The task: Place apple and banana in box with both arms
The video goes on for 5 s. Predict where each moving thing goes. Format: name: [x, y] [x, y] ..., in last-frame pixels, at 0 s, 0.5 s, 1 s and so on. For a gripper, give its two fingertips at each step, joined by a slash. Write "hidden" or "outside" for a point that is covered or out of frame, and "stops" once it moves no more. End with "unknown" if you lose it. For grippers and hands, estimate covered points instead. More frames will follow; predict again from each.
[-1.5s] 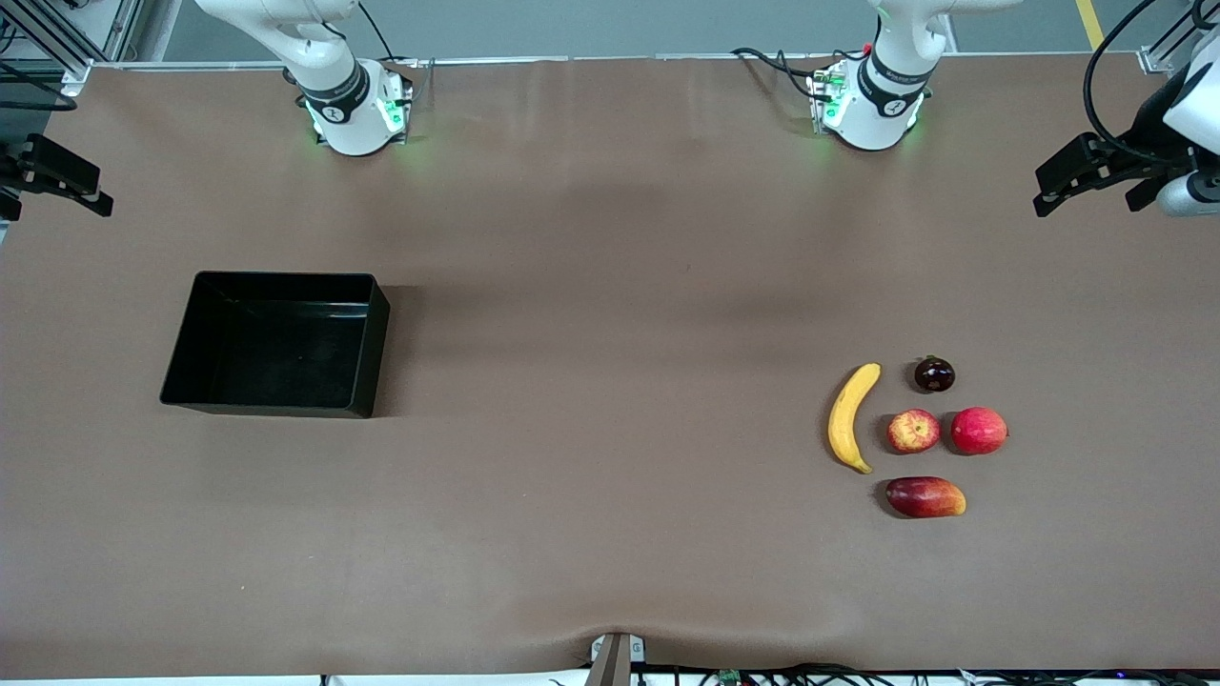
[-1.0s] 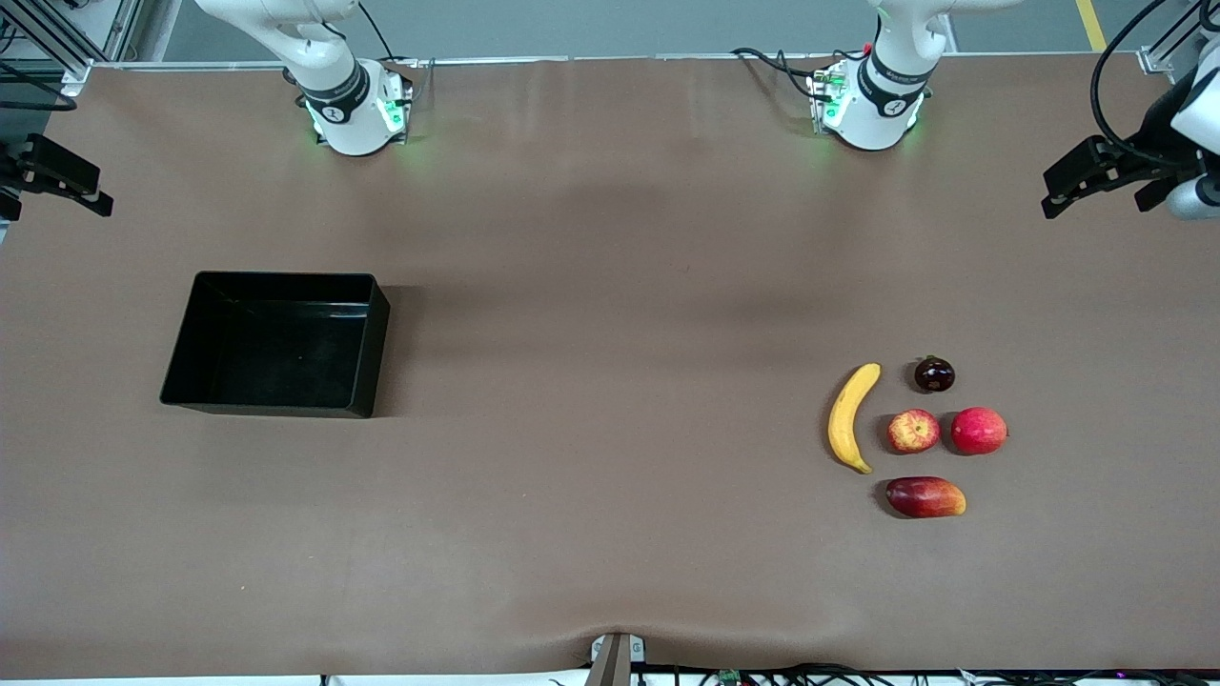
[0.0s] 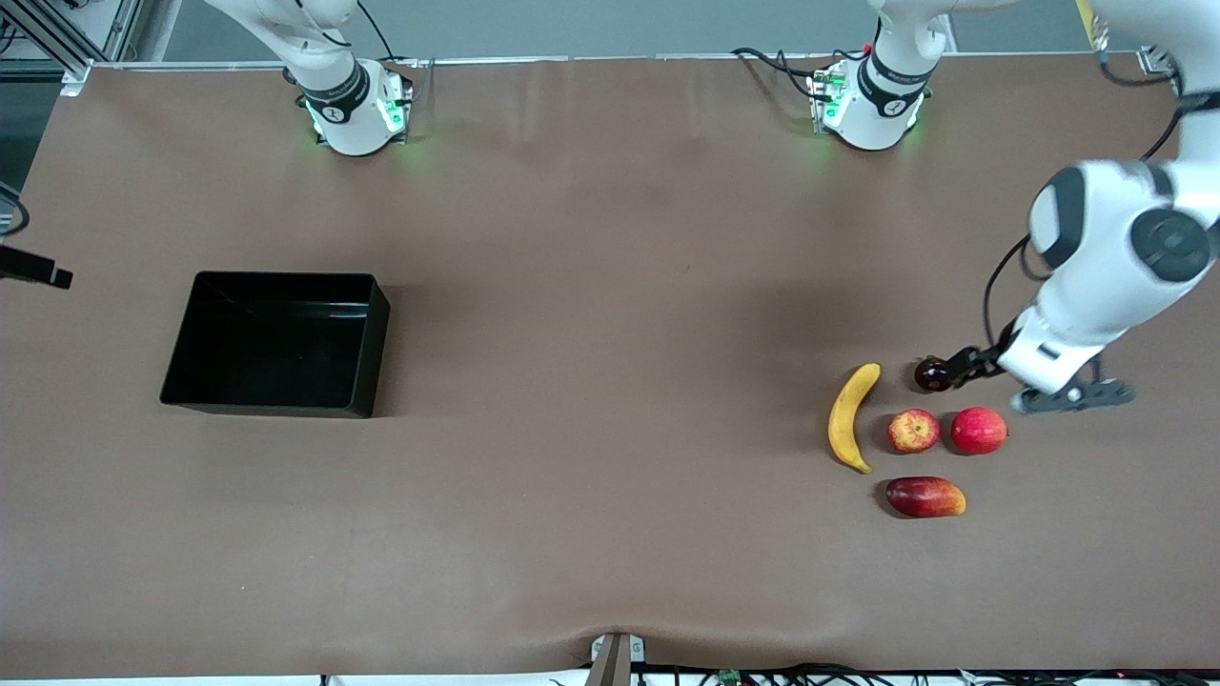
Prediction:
black box: [276, 345] [276, 345] [276, 345] [276, 345] [274, 341] [291, 339] [369, 339] [446, 339] [536, 341] [633, 343] [661, 349]
red-yellow apple: [913, 431] [913, 431] [913, 431] [914, 430] [919, 423] [927, 376] [935, 354] [942, 333] [936, 321] [920, 316] [868, 311]
robot's left gripper: [955, 385]/[1016, 379] [906, 420]/[960, 417] [894, 432]/[946, 429] [894, 435]/[934, 433] [903, 424]/[946, 423] [908, 371]/[956, 371] [928, 333]/[980, 333] [930, 323]/[982, 322] [916, 320]/[966, 316] [898, 314]/[947, 310] [846, 311]/[894, 305]
robot's right gripper: outside/[66, 281] [41, 327]/[97, 335] [121, 349]/[170, 347] [162, 343]/[189, 342] [183, 342]/[186, 341] [196, 338]/[198, 338] [232, 343]/[235, 343] [334, 341]/[337, 341] [444, 341]/[447, 341] [540, 340]/[543, 340] [563, 348]/[574, 349]

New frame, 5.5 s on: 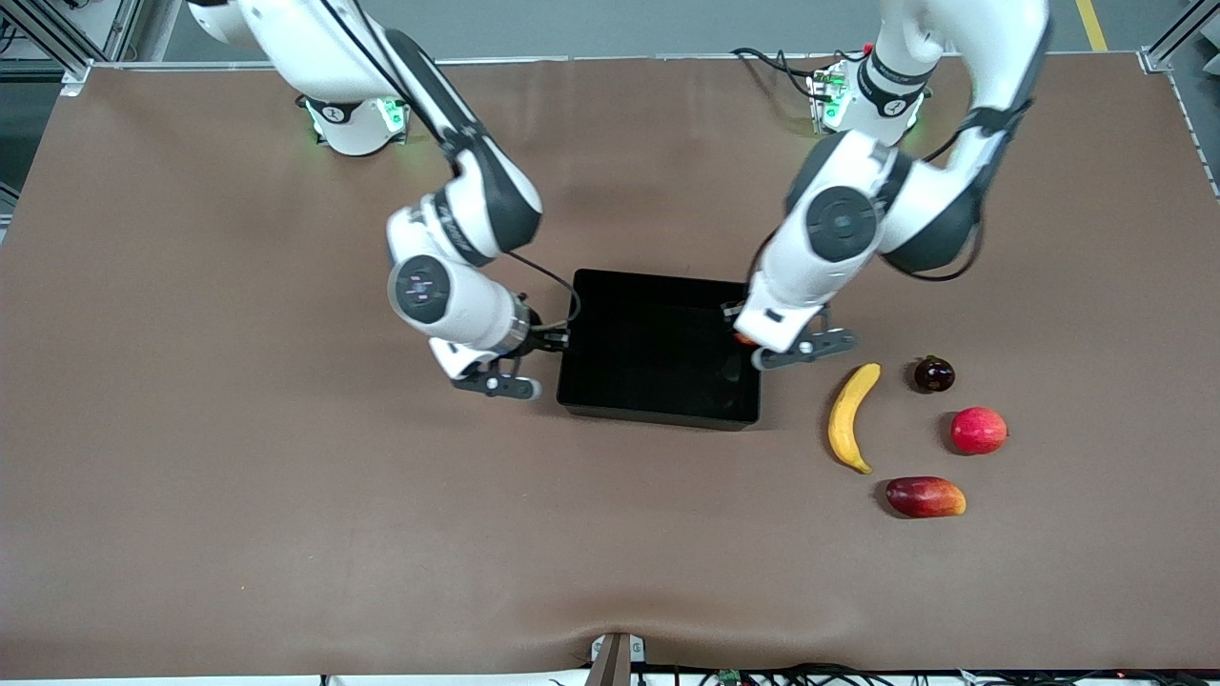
red-yellow apple: [753, 326] hidden hidden hidden hidden [705, 333] stops
robot's left gripper: [734, 327]/[777, 317] [698, 342]/[737, 331] [698, 344]/[735, 332] [688, 346]/[724, 332] [686, 345]/[731, 326] [709, 331]/[761, 308] [823, 372]/[880, 360] [820, 393]/[873, 400] [825, 408]/[874, 418] [833, 407]/[852, 411] [842, 402]/[863, 407]
robot's right gripper: [525, 343]/[573, 349] [409, 329]/[466, 343] [269, 312]/[337, 317] [157, 278]/[227, 287] [57, 249]/[133, 248] [54, 237]/[134, 233] [45, 236]/[125, 232] [37, 232]/[117, 230] stops

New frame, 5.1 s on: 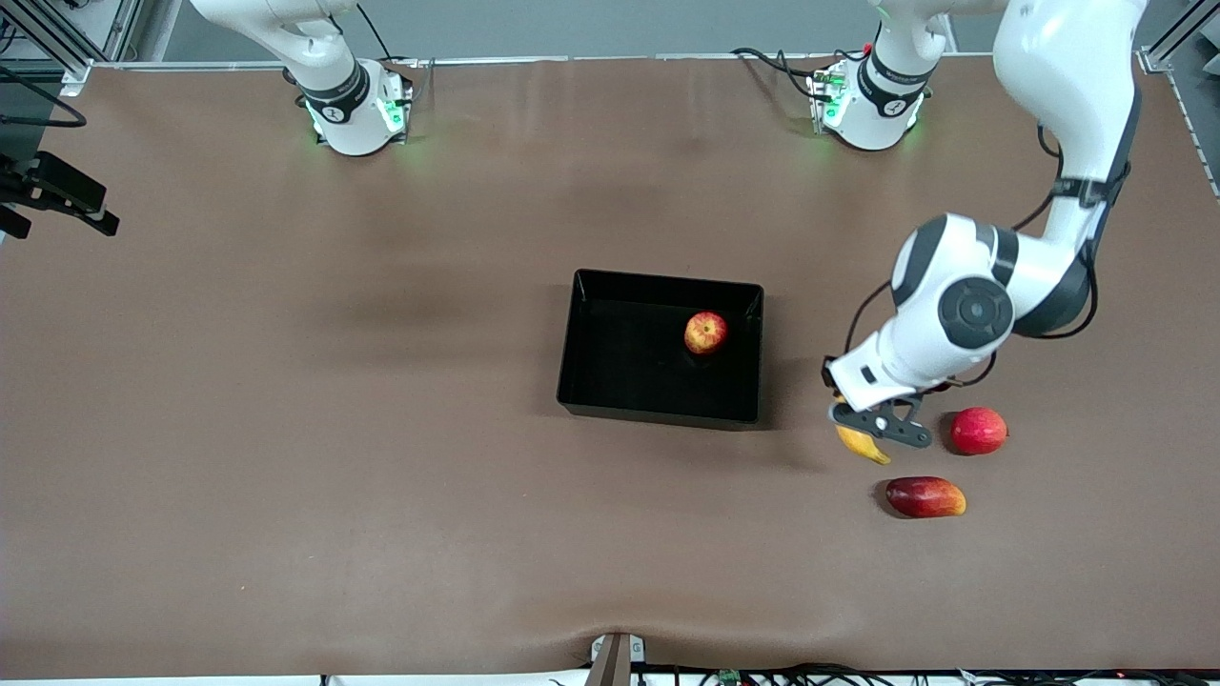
yellow banana: [854, 408] [752, 377] [661, 351] [633, 350] stops
robot's left gripper: [838, 392]/[859, 398] [741, 358]/[763, 365] [633, 337]/[654, 341] [609, 346]/[629, 349] [608, 351]/[627, 354] [606, 352]/[625, 355] [603, 365]/[654, 372] [751, 379]/[818, 368] [902, 345]/[976, 327] [986, 264]/[1071, 253] [1010, 207]/[1096, 200]

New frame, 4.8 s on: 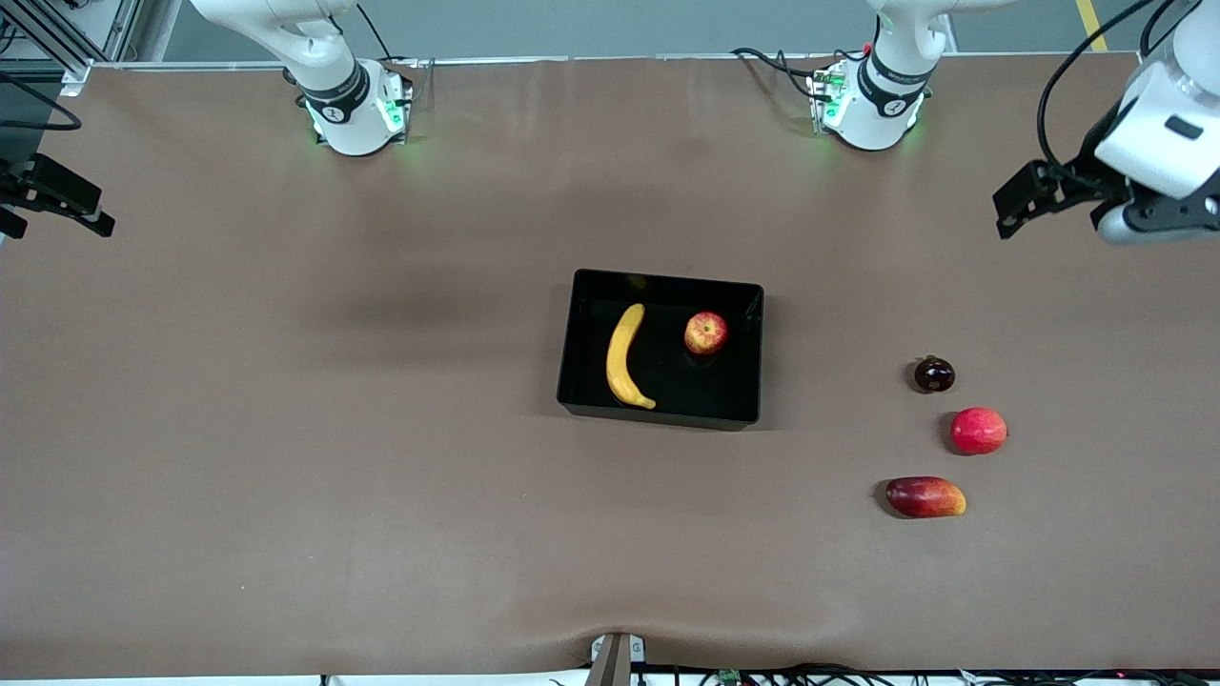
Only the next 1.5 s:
robot's left gripper: [1003, 234]/[1089, 226] [1008, 179]/[1094, 174] [1016, 175]/[1101, 174] [1027, 179]/[1110, 178]

